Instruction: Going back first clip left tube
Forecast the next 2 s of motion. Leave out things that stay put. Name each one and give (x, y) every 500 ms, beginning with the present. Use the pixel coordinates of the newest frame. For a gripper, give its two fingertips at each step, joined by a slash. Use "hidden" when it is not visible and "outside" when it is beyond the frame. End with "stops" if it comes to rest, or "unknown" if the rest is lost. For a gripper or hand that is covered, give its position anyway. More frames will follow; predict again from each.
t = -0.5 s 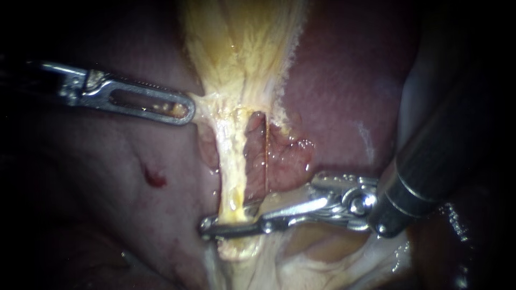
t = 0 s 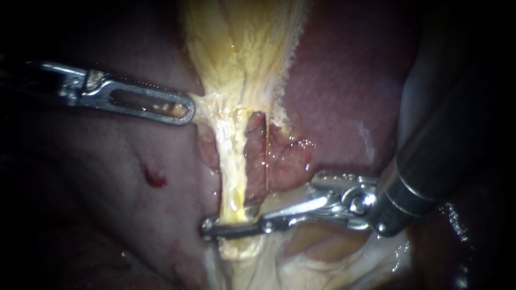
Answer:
white surgical clip: (229, 222) (230, 206) (233, 209) stops
left gripper: (194, 109)/(193, 114) (194, 109)/(193, 114) (193, 110)/(192, 114) (193, 110)/(191, 115) (204, 117)/(202, 122)
right gripper: (202, 234)/(203, 223) (202, 237)/(206, 197) (218, 226)/(222, 184) (281, 197)/(277, 152) (304, 185)/(300, 136)

